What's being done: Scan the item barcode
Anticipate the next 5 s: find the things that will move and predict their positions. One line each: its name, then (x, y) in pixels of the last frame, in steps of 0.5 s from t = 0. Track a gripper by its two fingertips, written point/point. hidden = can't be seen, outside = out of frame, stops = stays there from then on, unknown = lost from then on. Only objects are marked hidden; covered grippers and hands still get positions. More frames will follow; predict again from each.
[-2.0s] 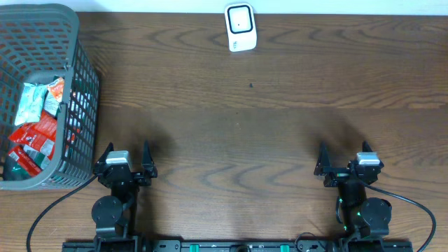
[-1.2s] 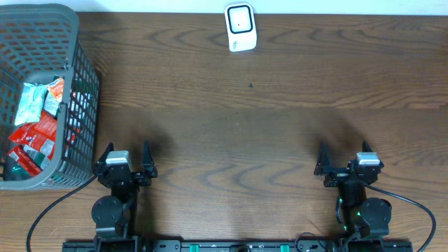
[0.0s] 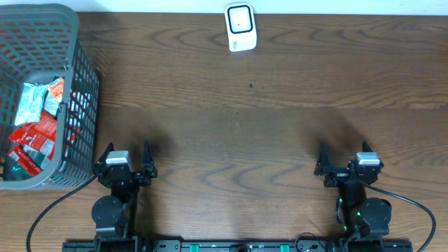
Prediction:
robot's left gripper: (114, 137)/(148, 138) (114, 137)/(148, 138) (116, 137)/(150, 139) (126, 145)/(161, 153) (109, 56)/(155, 59) (1, 46)/(46, 23) outside/(3, 81) outside/(23, 96) (13, 136)/(35, 106) (30, 143)/(48, 119) (39, 137)/(49, 121)

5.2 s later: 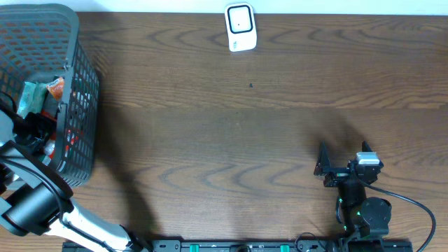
red snack pouch: (45, 134) (43, 130) (44, 132) (45, 134) (45, 133) (20, 113) (64, 61) (177, 97) (268, 126) stops
pale mint green packet: (31, 102) (32, 99) (33, 98) (33, 98) (32, 98) (24, 88) hidden hidden (37, 100) stops
robot's left gripper: (37, 139)/(51, 119) (31, 121)/(33, 118) outside (16, 137)/(36, 107) (43, 134)/(52, 118) (9, 101)/(10, 99) (57, 54)/(58, 52) (242, 91)/(244, 91) (271, 119)/(289, 121) (280, 109)/(281, 109) (276, 127)/(277, 127)

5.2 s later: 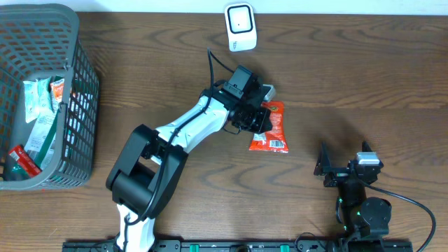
robot's left gripper: (279, 122)/(280, 122) (290, 149)/(291, 149) (298, 129)/(299, 130) (278, 97)/(279, 98) (274, 102)/(276, 103) (211, 49)/(236, 53) outside/(15, 22) (7, 88)/(33, 69) (16, 87)/(41, 71) (25, 90)/(45, 78) (26, 88)/(46, 75)

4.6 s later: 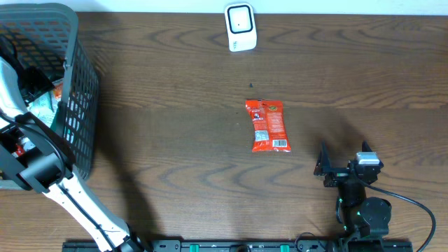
small orange and white packet: (61, 91) (61, 91) (61, 91) hidden hidden hidden hidden hidden (19, 58) (196, 107) (242, 127)
robot's left gripper: (25, 90)/(45, 78) (26, 85)/(47, 71) (19, 74)/(38, 54) (49, 94)/(65, 76) (60, 88)/(71, 77) (53, 84)/(70, 67) (58, 83)/(66, 75) (57, 74)/(60, 71) (13, 55)/(17, 51) (196, 103)/(200, 103) (244, 122)/(247, 122)

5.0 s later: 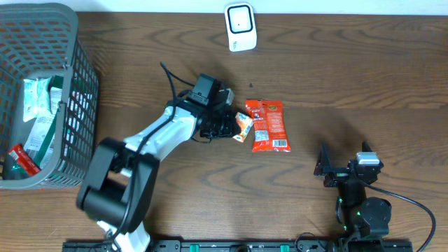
red snack pouch: (268, 126) (279, 129) (290, 131) (295, 132) stops
small orange and white packet: (242, 127) (249, 128) (256, 129) (246, 127) hidden hidden hidden hidden (243, 128) hidden hidden
robot's left gripper: (244, 122)/(247, 122) (252, 126)/(255, 127) (271, 134)/(274, 134) (247, 124)/(251, 124) (243, 114)/(262, 115) (251, 115)/(264, 120) (248, 118)/(258, 121) (245, 114)/(258, 119) (257, 110)/(269, 115) (255, 115)/(267, 120) (258, 118)/(270, 124)

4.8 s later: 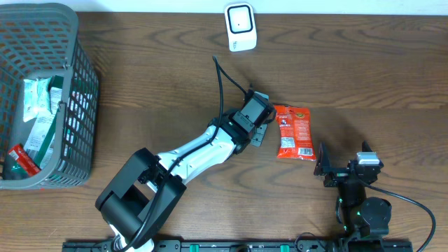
small orange and white packet: hidden hidden hidden hidden (240, 126) (240, 124) (249, 124) (266, 127) stops
robot's left gripper: (257, 116)/(269, 121) (254, 120)/(266, 125) (253, 119)/(267, 125) (252, 112)/(267, 120) (252, 117)/(264, 123) (255, 119)/(257, 120) (269, 106)/(271, 106) (280, 114)/(282, 114) (277, 110)/(278, 110) stops

